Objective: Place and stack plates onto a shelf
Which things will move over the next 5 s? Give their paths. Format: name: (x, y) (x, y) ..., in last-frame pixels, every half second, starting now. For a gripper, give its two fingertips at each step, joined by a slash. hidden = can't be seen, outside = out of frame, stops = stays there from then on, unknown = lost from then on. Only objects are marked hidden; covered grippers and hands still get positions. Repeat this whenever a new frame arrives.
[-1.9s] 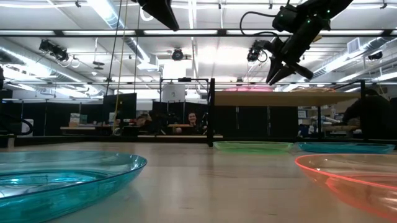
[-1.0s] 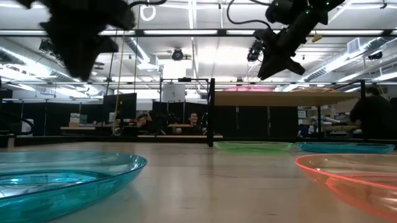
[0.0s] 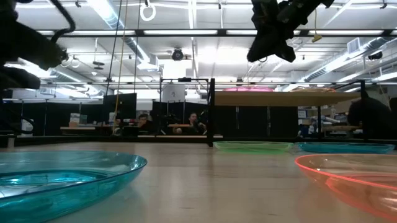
pink translucent plate: hidden hidden hidden hidden hidden hidden hidden (21, 70) (81, 76) (105, 79) (129, 81)
robot's left gripper: outside outside outside outside outside outside outside (19, 82)/(19, 82) (86, 83)/(86, 82) (108, 83)/(109, 83) (111, 85)/(111, 85)
robot's right gripper: (248, 57)/(250, 61) (246, 54)/(247, 58) (246, 54)/(247, 58) (246, 54)/(247, 58) (246, 54)/(247, 58) (245, 54)/(247, 57) (245, 54)/(247, 57) (238, 46)/(240, 50) (227, 38)/(229, 43) (187, 49)/(189, 56) (174, 64)/(176, 72)

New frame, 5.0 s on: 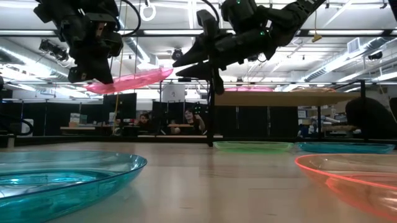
pink translucent plate: (129, 81) (131, 82) (132, 83) (133, 83) (134, 84) (138, 83) (141, 81) (143, 78) (149, 71) (178, 51) (225, 53)
robot's left gripper: (111, 85)/(111, 85) (113, 86)/(113, 86) (113, 86)/(114, 85) (114, 86)/(114, 85) (117, 84)/(117, 83) (117, 84)/(117, 83) (115, 83)/(117, 79) (109, 75)/(110, 66) (102, 76)/(104, 67) (99, 76)/(100, 66) (102, 78)/(104, 69)
robot's right gripper: (174, 64)/(176, 72) (169, 55)/(171, 63) (170, 59)/(173, 67) (172, 66)/(175, 74) (173, 74)/(176, 81) (174, 76)/(175, 79) (175, 78)/(175, 78) (177, 80)/(177, 81) (179, 75)/(179, 75) (204, 51)/(204, 51) (258, 33)/(258, 34)

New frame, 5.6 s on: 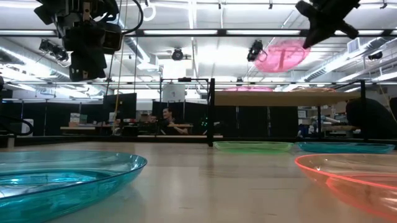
pink translucent plate: (282, 56) (299, 68) (305, 74) (306, 75) (306, 73) (303, 74) (302, 77) (302, 81) (302, 84) (304, 85) (302, 88)
robot's right gripper: (304, 49)/(304, 49) (320, 59)/(321, 59) (326, 64)/(326, 64) (326, 65)/(327, 65) (327, 64)/(328, 65) (323, 65)/(323, 65) (321, 72)/(321, 73) (323, 75)/(323, 75) (322, 77)/(326, 79) (320, 77)/(328, 80) (312, 72)/(321, 76)

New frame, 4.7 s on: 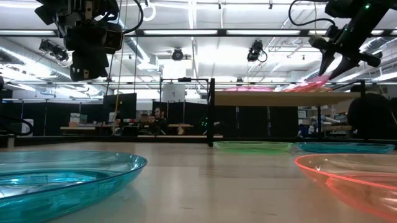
blue translucent plate: (36, 183) (36, 183) (36, 183) (36, 183) (36, 183) (36, 183) (35, 182) (33, 179) (31, 176) (39, 161) (72, 87)
robot's left gripper: (106, 76)/(107, 67) (106, 76)/(107, 67) (105, 77)/(106, 68) (92, 66)/(91, 56) (62, 64)/(59, 49) (47, 106)/(43, 92) (38, 150)/(34, 141) (21, 170)/(15, 162) (14, 169)/(12, 166) (19, 161)/(19, 161) (79, 100)/(79, 100)
robot's right gripper: (319, 77)/(328, 80) (314, 73)/(323, 77) (304, 66)/(311, 72) (291, 55)/(297, 64) (274, 23)/(274, 37) outside/(271, 12) outside/(268, 17) outside/(265, 10) outside/(264, 10) outside/(261, 14) outside/(261, 15)

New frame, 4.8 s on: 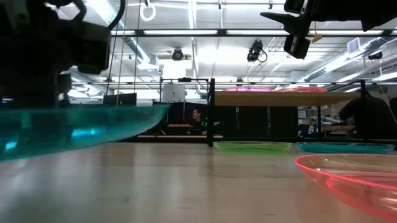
blue translucent plate: (48, 130) (107, 22) (163, 31) (179, 52) (183, 63) (180, 67) (178, 71) (180, 74) (182, 76) stops
robot's left gripper: (48, 127)/(48, 126) (114, 70)/(114, 70) (146, 69)/(146, 69) (159, 78)/(159, 78) (161, 79)/(161, 79) (152, 86)/(152, 85) (152, 86)/(152, 85) (152, 85)/(153, 85) (153, 84)/(154, 84) (154, 85)/(156, 80) (152, 87)/(156, 75)
robot's right gripper: outside/(261, 15) (261, 0)/(258, 19) (255, 12)/(254, 30) (239, 34)/(240, 52) (227, 44)/(229, 63) (220, 42)/(222, 60) (225, 63)/(228, 78) (227, 68)/(229, 78) (230, 77)/(230, 78) (230, 79)/(230, 79) (229, 80)/(229, 80)

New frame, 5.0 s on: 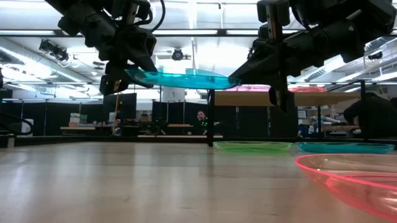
blue translucent plate: (183, 79) (188, 64) (194, 43) (211, 20) (234, 13) (245, 30) (247, 53) (244, 78) (245, 86) (246, 89) (247, 90)
robot's left gripper: (152, 87)/(156, 75) (150, 65)/(153, 51) (130, 73)/(133, 61) (115, 87)/(119, 78) (115, 86)/(118, 76) stops
robot's right gripper: (229, 80)/(229, 80) (228, 82)/(229, 82) (228, 80)/(228, 80) (233, 44)/(233, 44) (253, 31)/(253, 31) (270, 41)/(270, 41) (269, 58)/(269, 58) (265, 80)/(265, 80) (267, 85)/(267, 85) stops

